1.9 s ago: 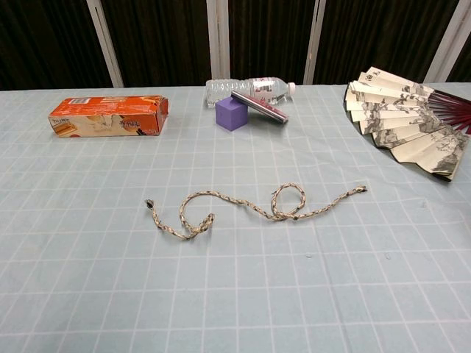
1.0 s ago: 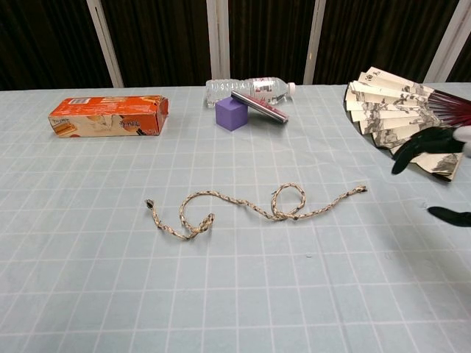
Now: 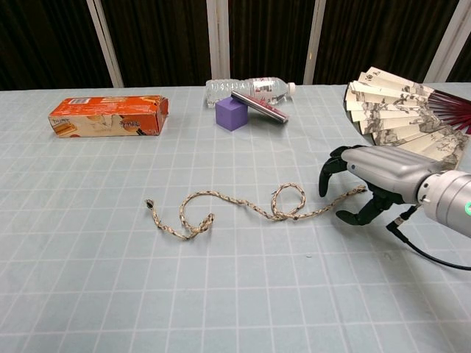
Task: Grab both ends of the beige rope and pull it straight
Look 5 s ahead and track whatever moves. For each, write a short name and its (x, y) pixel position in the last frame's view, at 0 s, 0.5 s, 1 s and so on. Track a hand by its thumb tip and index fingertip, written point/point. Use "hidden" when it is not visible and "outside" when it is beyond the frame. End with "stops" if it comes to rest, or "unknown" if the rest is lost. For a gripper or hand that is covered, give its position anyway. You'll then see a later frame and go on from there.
beige braided rope: (252, 207) (252, 207) (252, 207) (252, 207) (252, 207) (252, 207) (253, 207) (255, 206) (259, 206) (263, 205) (267, 203)
left robot hand: outside outside outside outside outside outside outside outside outside (60, 173)/(86, 139) (115, 200)/(132, 176)
right robot hand: (338, 214)/(322, 195) (330, 213)/(321, 200) (324, 213)/(320, 204) (320, 217)/(316, 208) (318, 219)/(314, 210) (315, 220)/(313, 213) (318, 212)/(317, 206) (327, 201)/(326, 195) (344, 196)/(343, 189) (361, 194)/(359, 188) (374, 188)/(373, 182)

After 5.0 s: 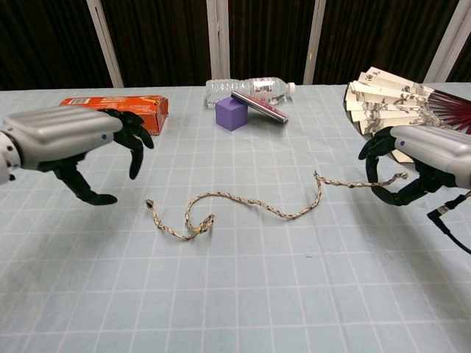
beige braided rope: (267, 203) (270, 202) (272, 201) (273, 202) (274, 202) (275, 201) (275, 201) (268, 195) (243, 196) (240, 191) (239, 204)
left robot hand: (115, 200)/(132, 176) (149, 230)/(161, 215) (155, 231)/(163, 219) (161, 231)/(168, 223) (164, 230)/(169, 223) (161, 224)/(166, 219) (152, 210)/(157, 206) (97, 171)/(103, 168) (10, 145)/(17, 143) (3, 165)/(5, 161) (0, 186)/(2, 181)
right robot hand: (374, 188)/(373, 182) (380, 187)/(379, 181) (383, 185)/(382, 179) (385, 187)/(384, 181) (386, 188)/(384, 182) (386, 188)/(386, 182) (389, 187)/(389, 180) (421, 175)/(420, 169) (459, 181)/(458, 174) (468, 192)/(467, 186) (470, 211)/(470, 204)

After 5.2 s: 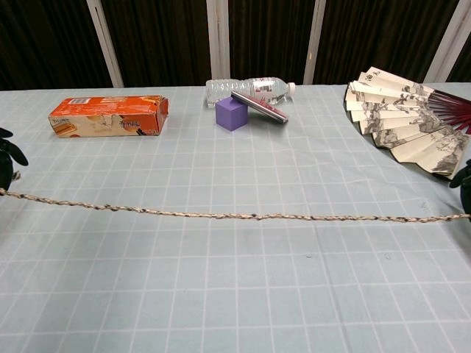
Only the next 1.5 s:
beige braided rope: (240, 214) (240, 224) (241, 232) (241, 232)
left robot hand: (0, 194)/(3, 190) (0, 213)/(4, 207) (0, 223)/(16, 202) (0, 191)/(0, 162)
right robot hand: (470, 220)/(470, 213) (470, 229)/(468, 221) (470, 231)/(447, 205) (470, 195)/(451, 156)

